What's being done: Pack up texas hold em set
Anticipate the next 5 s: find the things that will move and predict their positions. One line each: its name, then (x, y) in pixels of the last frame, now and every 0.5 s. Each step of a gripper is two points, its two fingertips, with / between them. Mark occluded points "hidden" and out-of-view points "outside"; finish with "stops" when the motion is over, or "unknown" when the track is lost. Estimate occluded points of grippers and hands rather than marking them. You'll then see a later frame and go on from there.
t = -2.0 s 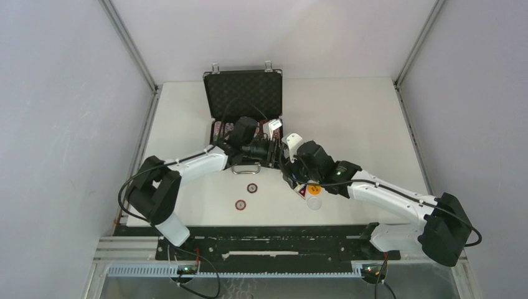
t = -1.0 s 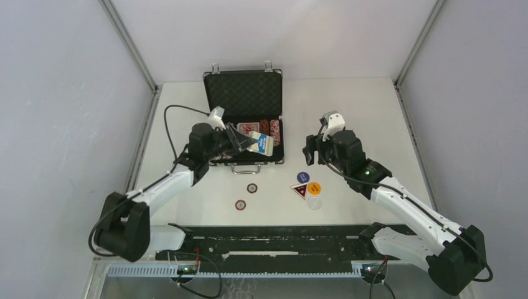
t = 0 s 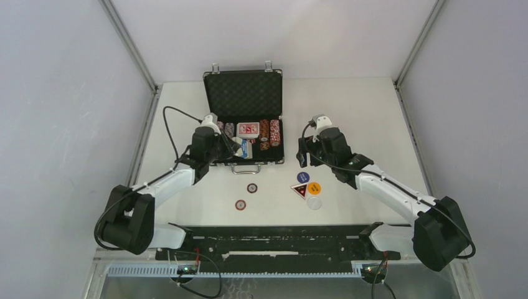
robot's left gripper: (237, 146)/(238, 145) (240, 146)/(242, 146) (241, 146)/(246, 145) (223, 153)/(239, 149) (232, 147)/(248, 145) (239, 150)/(254, 149) (236, 139)/(253, 137) (213, 160)/(229, 153) (221, 173)/(231, 165) (225, 175)/(233, 168) (224, 176)/(232, 170)
robot's right gripper: (298, 155)/(315, 150) (298, 157)/(314, 152) (298, 157)/(315, 152) (298, 157)/(314, 153) (299, 157)/(313, 153) (299, 157)/(313, 153) (277, 163)/(290, 156) (249, 176)/(260, 166) (244, 189)/(255, 178) (246, 195)/(257, 185) (247, 194)/(257, 185)

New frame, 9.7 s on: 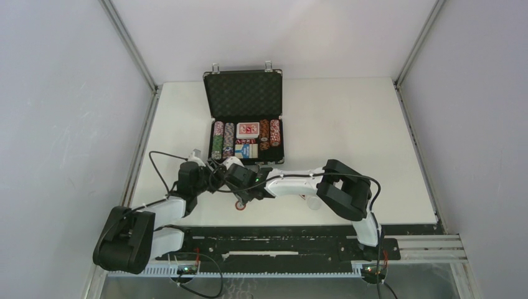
robot's right gripper: (242, 197)/(250, 190) (244, 195)/(250, 190) (244, 194)/(254, 186) (246, 193)/(252, 187) (247, 194)/(257, 186) (250, 194)/(260, 184) (247, 197)/(257, 187) stops

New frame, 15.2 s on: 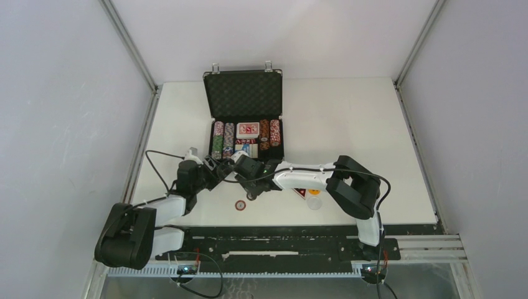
robot's left gripper: (223, 177)/(232, 168) (224, 176)/(233, 168) (224, 177)/(233, 169) (225, 176)/(234, 168) (225, 177)/(234, 168) (224, 177)/(233, 168) (224, 177)/(233, 169) (224, 177)/(233, 169) (224, 177)/(233, 169) (225, 181)/(239, 177) (236, 184)/(257, 190)
robot's right gripper: (252, 192)/(258, 186) (249, 199)/(259, 188) (246, 199)/(256, 189) (249, 200)/(258, 190) (248, 199)/(257, 190) (248, 200)/(256, 191) (249, 199)/(255, 192) (250, 196)/(255, 191) (250, 195)/(259, 186) (285, 169)/(298, 164) (301, 166)/(314, 163)

